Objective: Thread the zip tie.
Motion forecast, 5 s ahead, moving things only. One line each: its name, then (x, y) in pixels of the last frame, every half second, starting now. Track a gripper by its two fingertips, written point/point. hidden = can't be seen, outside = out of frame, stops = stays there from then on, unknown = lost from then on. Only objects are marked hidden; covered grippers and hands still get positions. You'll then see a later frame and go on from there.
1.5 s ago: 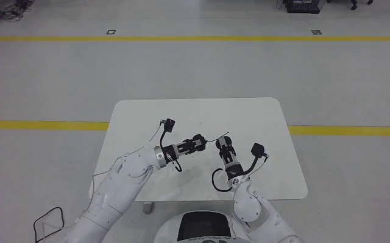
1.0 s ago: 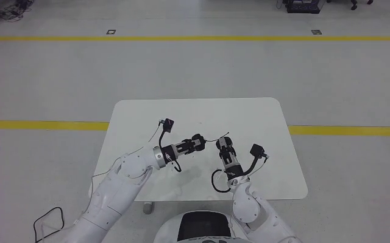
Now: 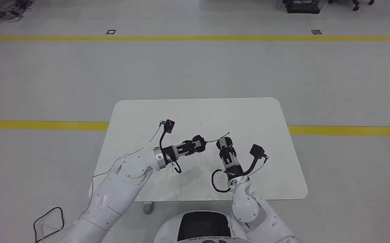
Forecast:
thin black zip tie: (218, 140) (218, 140) (217, 140) (217, 140) (215, 141) (213, 141) (213, 141) (209, 139) (206, 137) (201, 134) (197, 130)
wide black zip tie: (203, 143) (203, 143) (203, 143) (203, 143) (203, 144) (204, 144) (204, 144) (202, 142) (200, 140) (197, 136) (193, 133)
robot's left gripper: (204, 141)/(205, 141) (205, 141)/(205, 141) (205, 141)/(205, 141) (205, 141)/(205, 141) (205, 142)/(206, 141) (205, 142)/(205, 141) (206, 143)/(206, 143) (206, 143)/(206, 143) (203, 138)/(203, 138) (201, 135)/(201, 135) (193, 131)/(193, 131)
robot's right gripper: (221, 137)/(221, 137) (220, 138)/(220, 138) (221, 137)/(221, 138) (220, 137)/(220, 137) (219, 137)/(219, 137) (216, 138)/(217, 138) (216, 139)/(216, 139) (215, 139)/(215, 139) (213, 141)/(222, 142) (214, 145)/(226, 144) (221, 142)/(222, 147)

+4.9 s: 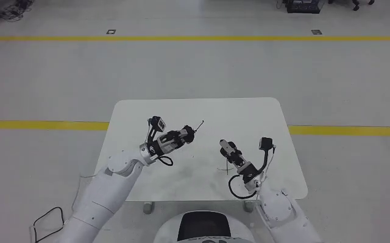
thin black zip tie: (196, 130) (199, 132) (202, 134) (205, 136) (206, 139) (208, 141) (209, 142) (211, 142) (212, 143) (211, 143) (212, 146)
wide black zip tie: (193, 132) (195, 135) (198, 138) (201, 141) (202, 143) (204, 146) (205, 147) stops
robot's left gripper: (193, 130)/(193, 130) (194, 135)/(194, 134) (199, 137)/(199, 137) (200, 141)/(200, 141) (200, 142)/(200, 141) (204, 146)/(204, 145) (204, 144)/(204, 144) (208, 147)/(208, 147) stops
robot's right gripper: (222, 141)/(225, 145) (221, 142)/(221, 148) (222, 150)/(214, 160) (226, 149)/(213, 163) (229, 150)/(211, 167) (235, 144)/(211, 168) (238, 139)/(210, 165) (219, 146)/(211, 155) (216, 149)/(212, 154) (214, 152)/(213, 152) (213, 151)/(213, 151)

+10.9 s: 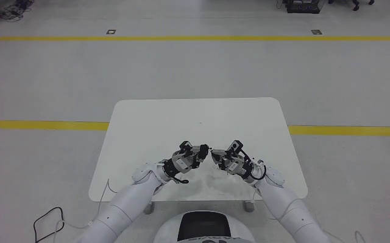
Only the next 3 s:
thin black zip tie: (212, 152) (213, 152) (210, 155) (207, 153) (203, 148) (198, 145) (194, 142)
wide black zip tie: (208, 148) (208, 148) (208, 148) (205, 143) (200, 138) (195, 135) (189, 131)
robot's left gripper: (208, 148)/(208, 147) (208, 148)/(208, 147) (208, 148)/(208, 147) (207, 146)/(207, 146) (200, 136)/(200, 136) (193, 130)/(193, 130) (188, 131)/(188, 130)
robot's right gripper: (211, 151)/(211, 151) (211, 150)/(211, 151) (214, 148)/(214, 148) (226, 137)/(213, 153) (240, 133)/(219, 151) stops

